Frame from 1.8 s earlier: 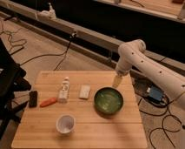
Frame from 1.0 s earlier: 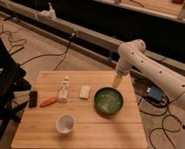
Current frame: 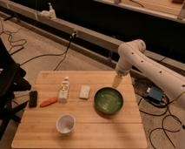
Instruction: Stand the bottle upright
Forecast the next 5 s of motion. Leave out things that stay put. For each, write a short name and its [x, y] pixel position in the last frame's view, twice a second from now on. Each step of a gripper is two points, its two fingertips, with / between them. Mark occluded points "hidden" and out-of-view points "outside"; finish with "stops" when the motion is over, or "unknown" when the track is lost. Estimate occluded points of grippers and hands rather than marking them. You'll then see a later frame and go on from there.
robot's right gripper: [114, 89]/[120, 74] [114, 88]/[120, 74] [104, 87]/[108, 72] [92, 86]/[93, 69] [85, 85]/[88, 70] [85, 85]/[87, 70] [79, 84]/[81, 68] [72, 82]/[77, 67] [62, 77]/[73, 66] [59, 76]/[72, 66] [59, 77]/[72, 68]

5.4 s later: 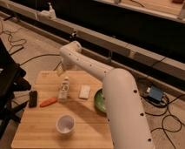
clear plastic bottle with white label: [64, 90] [64, 90] [64, 90] [64, 90] [64, 90] [64, 90] [64, 90] [65, 90] [67, 87] [69, 77] [68, 72]
robot's right gripper: [60, 77]/[75, 70] [61, 79]/[75, 73] [61, 81]/[75, 76] [60, 81]/[76, 79] [60, 80]/[75, 78] [59, 81]/[74, 78] [58, 84]/[72, 81] [61, 82]/[67, 81] [64, 79]/[65, 78] [67, 66]/[68, 66] [67, 59]/[68, 59]

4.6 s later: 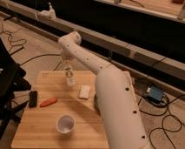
clear plastic bottle with white label: [69, 74] [68, 71] [69, 71] [68, 71] [67, 72] [68, 72] [68, 71] [71, 66] [71, 67] [71, 68] [71, 69]
robot's right gripper: [67, 63]/[68, 63] [67, 59]/[68, 59] [67, 59]/[68, 59] [67, 59]/[68, 59] [67, 59]/[68, 59] [67, 59]/[68, 59] [67, 59]/[68, 59] [69, 55]/[70, 55] [69, 54]/[70, 53] [69, 57]/[71, 57] [65, 58]/[76, 57]

